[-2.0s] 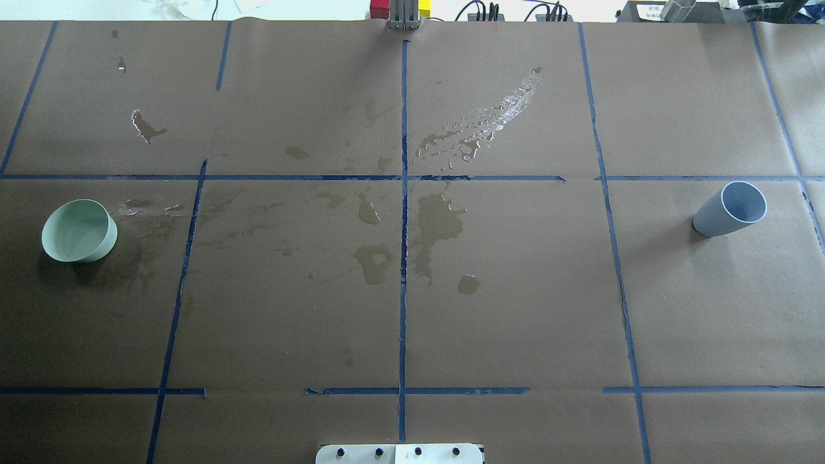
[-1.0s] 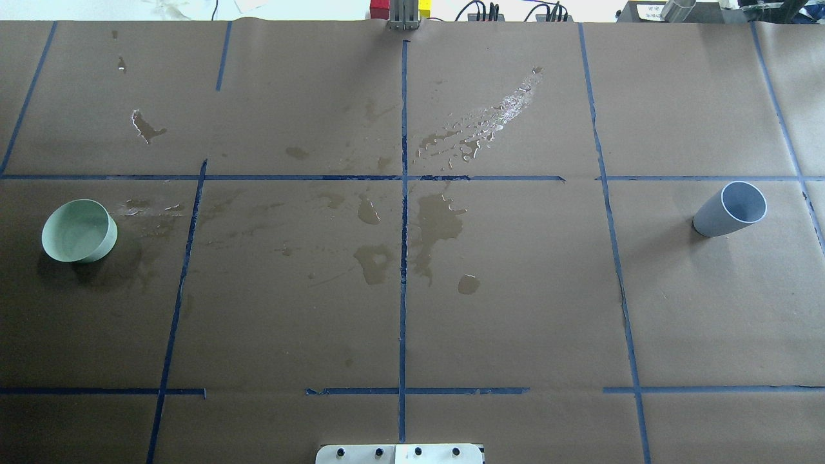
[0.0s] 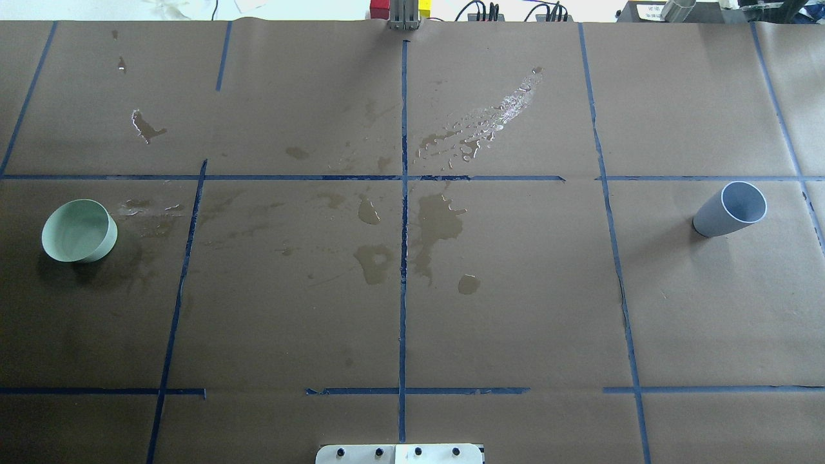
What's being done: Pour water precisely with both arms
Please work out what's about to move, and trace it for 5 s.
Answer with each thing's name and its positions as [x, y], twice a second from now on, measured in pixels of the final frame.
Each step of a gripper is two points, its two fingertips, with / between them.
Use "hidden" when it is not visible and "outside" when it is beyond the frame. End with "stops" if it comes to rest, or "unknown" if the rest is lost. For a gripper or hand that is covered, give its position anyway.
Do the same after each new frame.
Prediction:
pale green bowl: [80, 231] [80, 231] [80, 231] [84, 231] [91, 233] [174, 180] [289, 184] [373, 215] [398, 233] stops
robot's left gripper: outside outside/[33, 210] [23, 231]/[65, 227] [46, 237]/[63, 236] [77, 229]/[78, 229] [147, 187]/[148, 187] [257, 191]/[258, 190] [339, 220]/[340, 220] [367, 237]/[369, 237] [360, 242]/[377, 240] [333, 228]/[380, 224]

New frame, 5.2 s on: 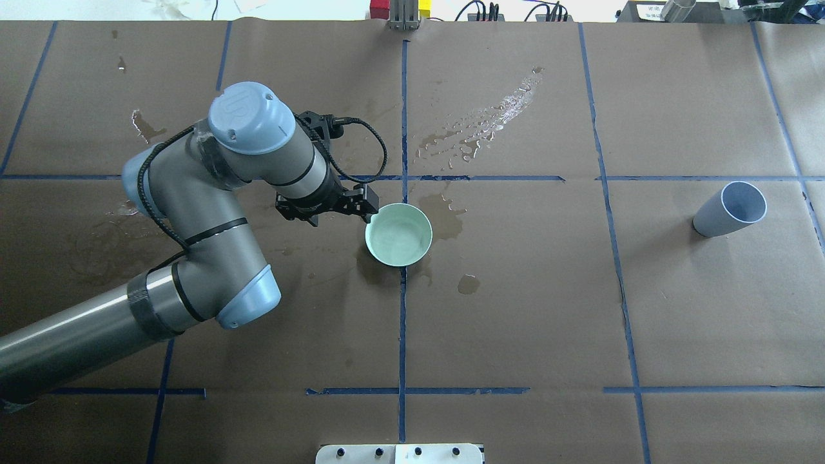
robot's left gripper: [315, 221]/[363, 219] [240, 196]/[290, 199] [227, 191]/[276, 195] stops
robot's right gripper: outside outside outside [813, 209]/outside [781, 233]/outside [747, 246]/[794, 239] [726, 250]/[774, 242] [719, 241]/[766, 232] [709, 237]/[755, 228] [700, 232]/[745, 224] [695, 228]/[740, 220]

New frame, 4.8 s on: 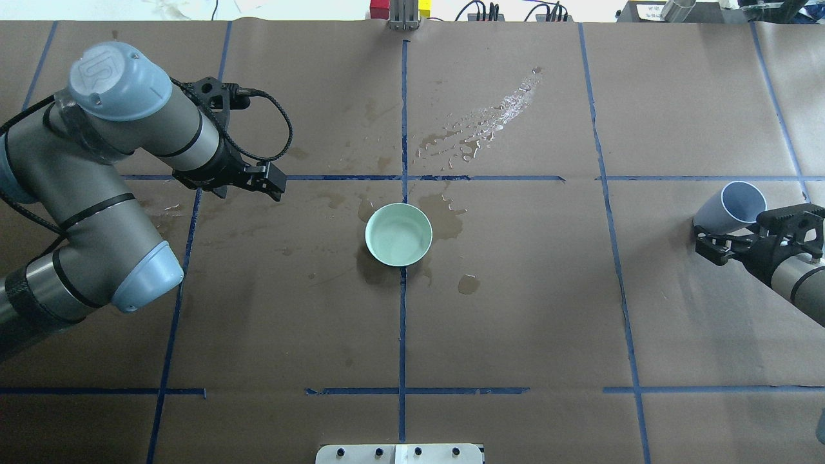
tall blue cup: [730, 209] [730, 209] [730, 209] [726, 199] [721, 186] [694, 166] [640, 141] [579, 133] [499, 171] [470, 191] [465, 191]
robot's right gripper: [696, 230]/[742, 221] [693, 226]/[739, 218] [693, 223]/[738, 215] [690, 214]/[726, 207] [688, 200]/[725, 192] [658, 178]/[695, 167] [606, 153]/[645, 140] [550, 155]/[588, 141] [490, 187]/[527, 171] [469, 207]/[502, 188] [470, 208]/[496, 183]

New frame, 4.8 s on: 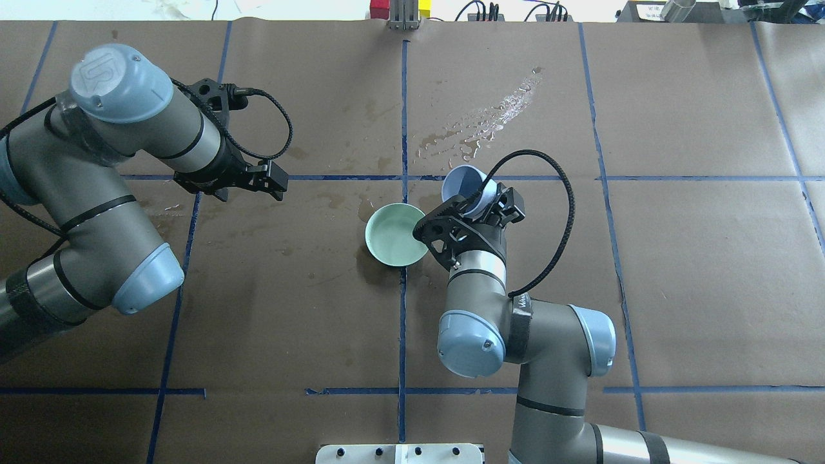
tall blue cup: [468, 192] [459, 189] [455, 188] [458, 189] [457, 190] [455, 191] [455, 191] [455, 191] [451, 188] [445, 184] [439, 179]
robot's right gripper: [471, 209]/[499, 186] [467, 204]/[486, 176] [464, 203]/[477, 173] [468, 202]/[476, 171] [470, 202]/[474, 171] [468, 202]/[471, 171] [467, 203]/[470, 172] [468, 203]/[470, 172] [467, 203]/[470, 172] [463, 201]/[467, 169] [454, 195]/[463, 163]

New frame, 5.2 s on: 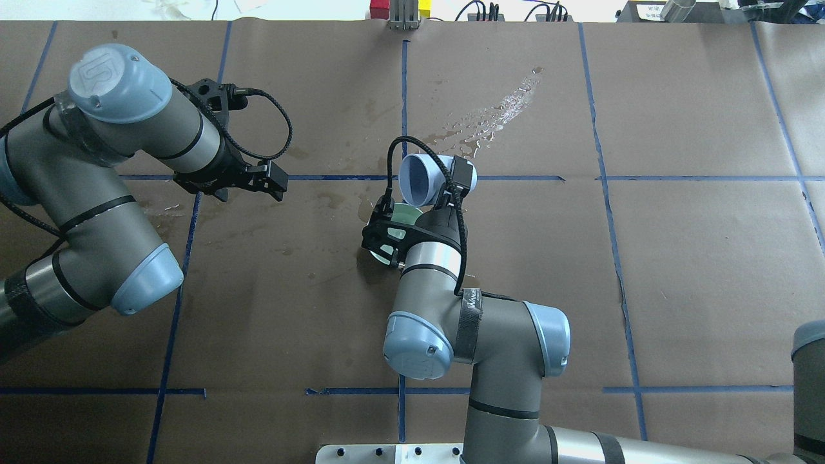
tall blue cup: [437, 178] [458, 160] [480, 143] [519, 134] [593, 143] [667, 152] [705, 164] [722, 186] [728, 189] stops
robot's right gripper: [446, 193]/[461, 162] [436, 187]/[466, 161] [445, 171]/[483, 151] [499, 155]/[542, 143] [565, 160]/[608, 151] [639, 170]/[683, 164] [674, 184]/[716, 182] [689, 199]/[729, 197] [695, 203]/[734, 202] stops

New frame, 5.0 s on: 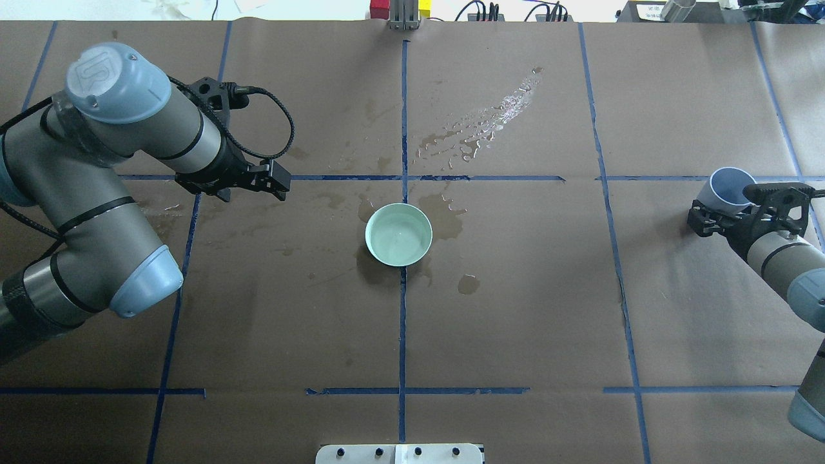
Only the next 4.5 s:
robot's left gripper: [231, 197]/[282, 196] [231, 197]/[282, 196] [231, 197]/[282, 196] [231, 197]/[282, 196] [232, 197]/[283, 195] [232, 197]/[283, 194] [234, 197]/[285, 195] [237, 202]/[288, 199] [255, 212]/[306, 208] [303, 231]/[352, 223]
robot's right gripper: [695, 205]/[736, 204] [691, 205]/[740, 204] [692, 212]/[740, 211] [703, 236]/[749, 233] [730, 262]/[774, 256] [790, 264]/outside outside outside outside outside

